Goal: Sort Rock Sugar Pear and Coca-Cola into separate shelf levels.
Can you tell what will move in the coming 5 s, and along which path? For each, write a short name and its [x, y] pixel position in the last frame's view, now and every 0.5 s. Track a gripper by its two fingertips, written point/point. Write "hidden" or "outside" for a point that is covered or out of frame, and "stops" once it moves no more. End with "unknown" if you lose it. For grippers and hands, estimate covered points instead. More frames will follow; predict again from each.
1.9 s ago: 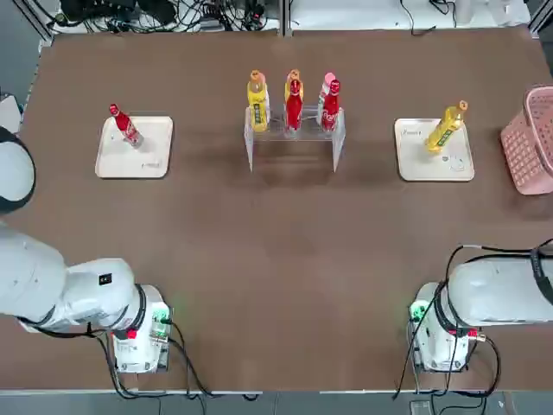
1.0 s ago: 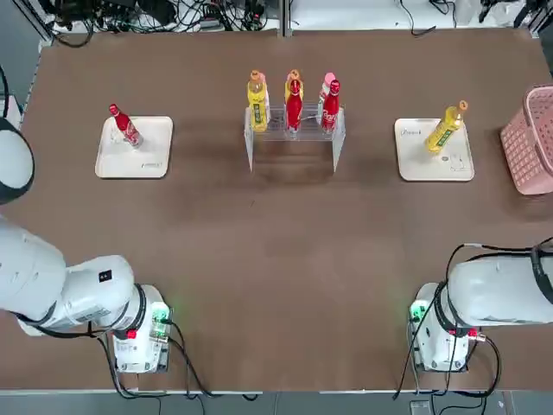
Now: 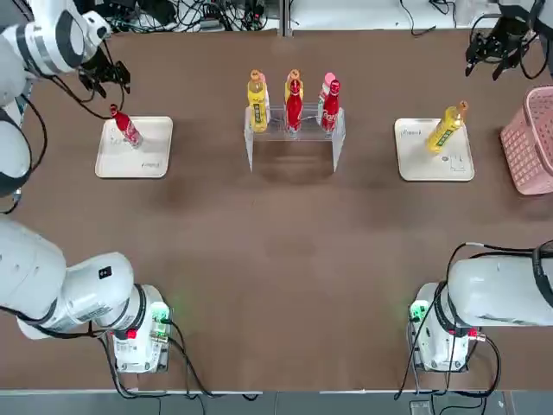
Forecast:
red Coca-Cola bottle: [127, 127] [127, 127] [127, 127] [125, 124] [121, 85] [149, 61] [184, 70] [218, 79] [236, 87] [249, 92] [252, 92]
yellow pear drink bottle: [445, 129] [445, 129] [445, 129] [445, 129] [445, 129] [445, 129] [445, 129] [446, 129] [445, 129] [443, 121] [440, 99]
left gripper: [105, 97]/[129, 93] [105, 106]/[125, 103] [107, 112]/[121, 109] [109, 109]/[118, 106] [102, 63]/[112, 61] [130, 33]/[142, 30] [166, 41]/[178, 37] [202, 48]/[215, 43] [222, 59]/[235, 54] [236, 65]/[248, 60] [239, 64]/[252, 60]
right gripper: [467, 75]/[494, 80] [462, 86]/[488, 90] [457, 96]/[483, 100] [454, 102]/[479, 107] [452, 104]/[476, 110] [452, 107]/[473, 113] [453, 108]/[470, 113] [454, 108]/[467, 113] [454, 109]/[466, 114] [454, 100]/[464, 104] [452, 75]/[463, 79]

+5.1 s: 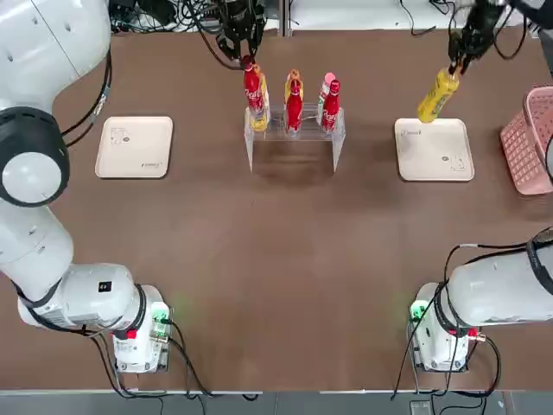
red Coca-Cola bottle: [253, 92] [252, 96] [252, 100] [251, 102] [251, 104] [249, 103] [248, 101] [251, 101] [255, 100] stops
yellow pear drink bottle: [439, 94] [417, 57] [383, 60] [354, 67] [341, 75] [336, 79] [341, 78] [340, 80] [334, 89] [334, 95] [330, 99]
left gripper: [240, 64]/[253, 60] [243, 70]/[255, 67] [243, 76]/[256, 72] [244, 78]/[256, 75] [243, 81]/[255, 78] [240, 79]/[252, 76] [239, 76]/[251, 72] [242, 77]/[254, 73] [246, 76]/[258, 73] [248, 80]/[260, 77] [247, 81]/[261, 77]
right gripper: [452, 70]/[463, 73] [431, 29]/[443, 30] [392, 32]/[405, 33] [359, 41]/[372, 42] [346, 49]/[358, 51] [340, 55]/[353, 57] [344, 55]/[357, 57] [344, 57]/[355, 60] [339, 66]/[350, 69] [337, 73]/[348, 75] [332, 75]/[346, 78]

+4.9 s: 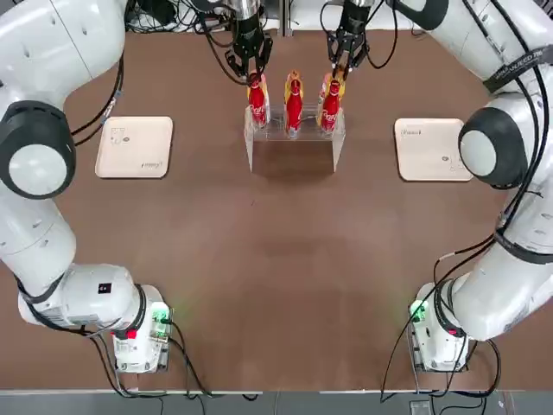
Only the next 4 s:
left gripper: [248, 80]/[260, 77] [244, 81]/[263, 76] [210, 59]/[233, 51] [175, 37]/[204, 25] outside outside outside outside outside
right gripper: [334, 76]/[346, 79] [328, 71]/[348, 76] [344, 48]/[368, 54] [359, 26]/[387, 32] outside outside outside outside outside

